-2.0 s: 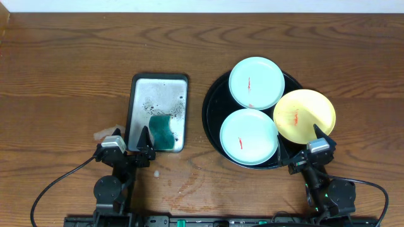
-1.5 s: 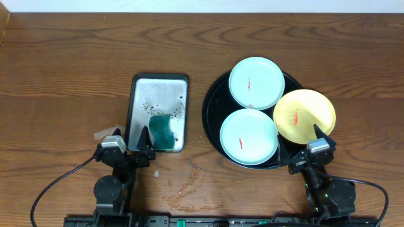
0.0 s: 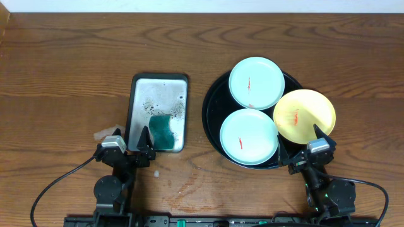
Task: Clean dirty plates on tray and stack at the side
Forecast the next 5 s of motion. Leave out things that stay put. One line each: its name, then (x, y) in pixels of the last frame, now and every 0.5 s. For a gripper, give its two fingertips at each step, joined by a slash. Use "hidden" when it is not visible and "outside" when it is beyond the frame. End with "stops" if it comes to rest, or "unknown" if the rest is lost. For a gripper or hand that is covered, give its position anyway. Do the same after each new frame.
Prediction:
robot's left gripper: (120, 131)/(146, 129) (120, 131)/(146, 129) (120, 131)/(146, 129) (119, 131)/(145, 129) (120, 130)/(146, 129) (124, 129)/(150, 129) (124, 130)/(150, 130) (126, 129)/(152, 130) (121, 118)/(150, 116) (127, 118)/(155, 114) (144, 128)/(165, 123)
robot's right gripper: (278, 136)/(312, 126) (278, 136)/(312, 126) (278, 136)/(312, 126) (278, 136)/(312, 126) (278, 136)/(311, 126) (274, 138)/(307, 126) (274, 138)/(307, 126) (270, 140)/(300, 127) (271, 118)/(302, 109) (258, 108)/(285, 102) (259, 117)/(282, 116)

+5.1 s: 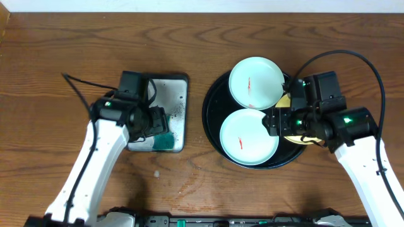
robot's left gripper: (145, 130)/(166, 125) (146, 126)/(165, 121) (160, 131)/(162, 130) (153, 134)/(164, 131) (163, 133)/(165, 132) (162, 129)/(163, 129) (156, 123)/(169, 121) (160, 133)/(168, 131) (162, 132)/(163, 132) (155, 131)/(171, 127) (162, 135)/(163, 135)
robot's right gripper: (264, 121)/(287, 121) (260, 130)/(277, 131) (256, 132)/(271, 132) (266, 142)/(288, 146) (265, 148)/(286, 152) (263, 142)/(281, 144) (266, 141)/(272, 141) (262, 138)/(271, 139) (259, 131)/(272, 131) stops

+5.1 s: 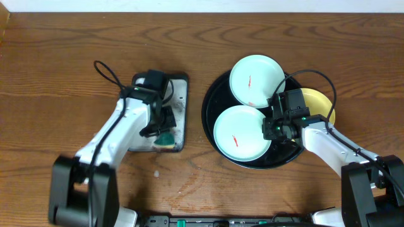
green and yellow sponge: (164, 131) (207, 125) (239, 136) (223, 126) (250, 129) (235, 139) (239, 134) (242, 130) (233, 124) (222, 117) (206, 113)
mint green plate: (257, 81) (263, 81) (264, 81) (268, 83) (264, 81) (263, 81) (264, 82) stops
yellow plate: (304, 115) (305, 121) (305, 122) (303, 127) (304, 124) (304, 122) (304, 124) stops
robot's left gripper: (164, 129)/(166, 129) (213, 121)/(214, 121) (241, 135)/(242, 135) (216, 127)/(218, 127) (253, 129)/(254, 129) (233, 139)/(234, 139) (208, 117)/(209, 117) (242, 125)/(244, 125) (253, 138)/(255, 138) (221, 130)/(222, 130) (202, 104)/(203, 104)

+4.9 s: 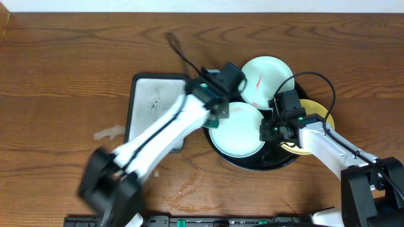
green and yellow sponge: (213, 111) (181, 120) (155, 128) stops
mint green plate: (237, 130) (246, 126) (252, 121) (249, 122) (247, 123) (247, 123) (248, 123) (247, 124) (257, 120) (301, 114) (362, 109)
robot's left gripper: (210, 109)/(211, 109) (150, 103)/(152, 102) (145, 115)/(163, 111) (133, 118)/(159, 112) stops
robot's right gripper: (266, 133)/(266, 133) (276, 132)/(276, 132) (279, 115)/(279, 115) (271, 113)/(271, 113) (268, 114)/(268, 114) (268, 115)/(268, 115) (268, 115)/(268, 115) (268, 115)/(268, 115) (275, 114)/(275, 114) (344, 107)/(344, 107) (401, 129)/(401, 129)

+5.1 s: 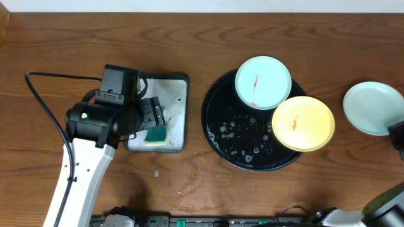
green and yellow sponge: (156, 127) (156, 127) (156, 127) (156, 127) (156, 127) (156, 127) (156, 127) (155, 127) (154, 128) (165, 125) (212, 123)
mint green plate: (374, 108) (366, 115) stops
yellow plate: (304, 124) (304, 124) (304, 124) (290, 125) (272, 126) (244, 133) (241, 134) stops
robot's left gripper: (131, 118)/(160, 112) (131, 118)/(160, 112) (131, 118)/(160, 112) (131, 118)/(160, 112) (131, 118)/(160, 112) (131, 118)/(160, 112) (136, 126)/(162, 121) (152, 127)/(165, 125) (153, 130)/(155, 130) (164, 126)/(166, 125) (219, 122)/(221, 123)
robot's right gripper: (397, 131)/(397, 131) (372, 98)/(382, 112) (331, 117)/(352, 126) (329, 132)/(329, 132) (308, 132)/(308, 132) (267, 134)/(270, 133) (270, 118)/(281, 117) (271, 128)/(281, 126) (271, 131)/(280, 130) (270, 132)/(281, 131) (267, 135)/(268, 135)

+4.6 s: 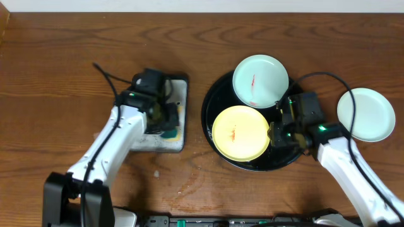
green and yellow sponge: (170, 124) (223, 122) (242, 132) (245, 130) (244, 125) (247, 127) (225, 129) (227, 128) (237, 128) (241, 126) (223, 122)
robot's left gripper: (173, 123)/(175, 122) (228, 123)/(230, 123) (248, 136)/(250, 136) (220, 132)/(222, 132) (238, 125)/(239, 125) (252, 129)/(254, 129) (217, 133)/(219, 133) (230, 125)/(232, 125) (251, 130)/(253, 130) (238, 123)/(240, 124) (215, 119)/(216, 120)
robot's right gripper: (269, 133)/(280, 133) (267, 135)/(267, 135) (266, 133)/(266, 133) (264, 134)/(264, 134) stops

